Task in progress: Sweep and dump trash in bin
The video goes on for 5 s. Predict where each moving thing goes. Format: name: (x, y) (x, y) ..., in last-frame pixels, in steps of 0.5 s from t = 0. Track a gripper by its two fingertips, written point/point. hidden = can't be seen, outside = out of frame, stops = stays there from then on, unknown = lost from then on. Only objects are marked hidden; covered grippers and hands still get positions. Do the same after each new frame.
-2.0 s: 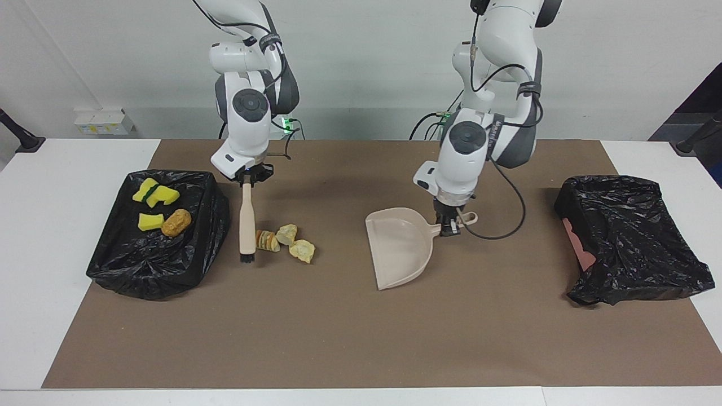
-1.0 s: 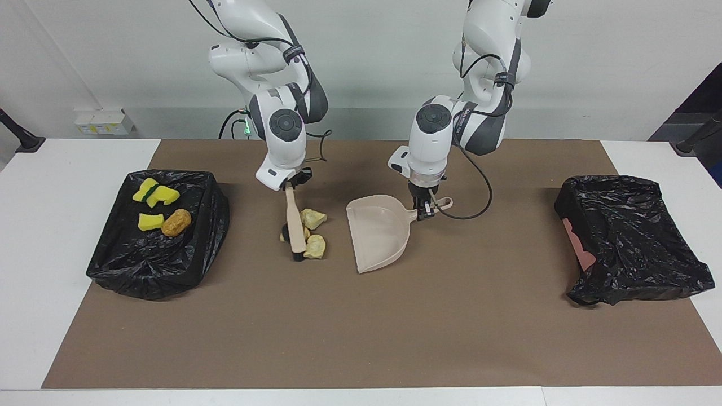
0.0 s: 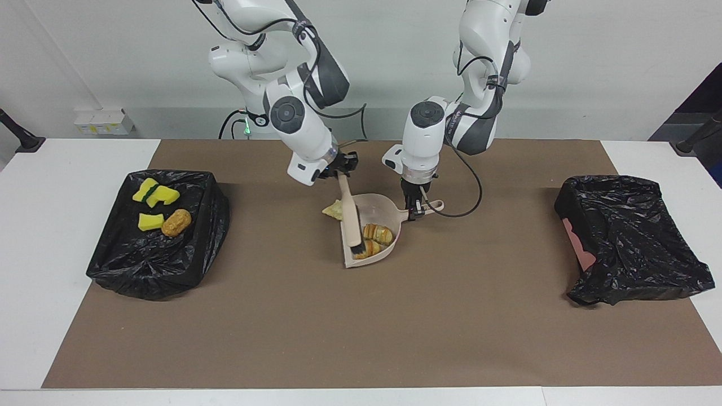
beige hand brush: (351, 211) (313, 202) (331, 202) (345, 196) (349, 179) (359, 169) (365, 174) stops
beige dustpan: (376, 227) (380, 225) (378, 221) (386, 224) (414, 236) (463, 243) (526, 242) (594, 226) (651, 222) (676, 221) (689, 200)
striped croissant: (378, 233) (383, 232) (380, 228) (389, 232) (420, 244) (472, 252) (536, 250) (604, 235) (661, 228) (661, 231) (639, 234)
pale yellow dumpling-shaped pastry: (335, 210) (340, 209) (350, 203) (378, 206) (405, 216) (452, 222) (513, 219) (575, 203) (627, 200) (635, 205) (612, 207)
short golden croissant: (367, 248) (371, 247) (368, 242) (376, 246) (407, 258) (459, 267) (524, 267) (593, 251) (650, 246) (659, 254) (652, 258)
robot's left gripper: (408, 212)/(411, 220) (415, 212)/(417, 221) (412, 209)/(414, 217) (416, 211)/(418, 219) (455, 226)/(459, 235) (507, 234)/(511, 244) (574, 229)/(580, 239) (645, 209)/(652, 219) (711, 196)/(719, 205) outside outside
robot's right gripper: (339, 177)/(347, 175) (303, 167)/(311, 166) (327, 169)/(334, 168) (343, 166)/(351, 165) (340, 144)/(348, 144) (361, 142)/(369, 141) (360, 148)/(368, 148) (355, 152)/(381, 152) (333, 168)/(364, 169) (294, 175)/(329, 176) (225, 177)/(263, 179)

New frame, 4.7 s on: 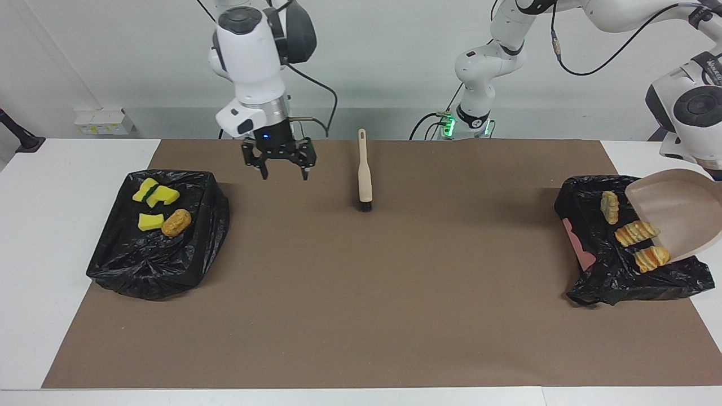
beige dustpan: (680, 212) (695, 191) (638, 218) (583, 235) (522, 233) (457, 233) (409, 249) (378, 263) (365, 269) stops
robot's left gripper: outside outside (687, 173)/(699, 181) (614, 188)/(628, 194) (533, 186)/(546, 190) (459, 181)/(471, 184) (406, 205)/(418, 206) (377, 222)/(388, 222) (357, 232)/(372, 232) (391, 240)/(425, 238) (465, 252)/(501, 249)
robot's right gripper: (268, 177)/(305, 178) (191, 173)/(231, 177) (145, 146)/(187, 150) (146, 140)/(187, 145) (152, 138)/(192, 141) (154, 131)/(194, 134) stops

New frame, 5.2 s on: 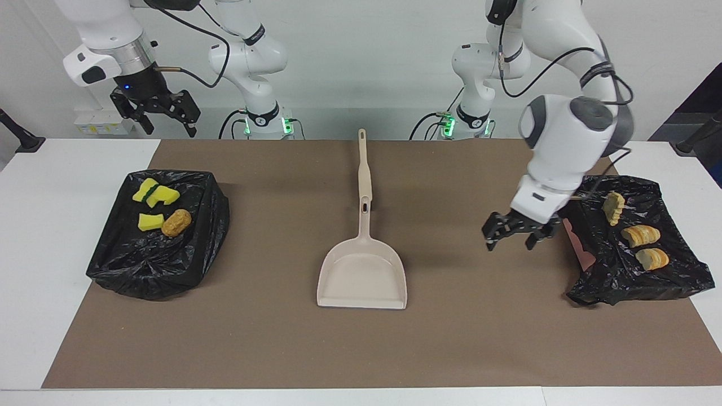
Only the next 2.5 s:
robot's left gripper: (491, 248)/(528, 247) (533, 215)/(571, 217) (541, 164)/(580, 166) (544, 154)/(584, 156) stops

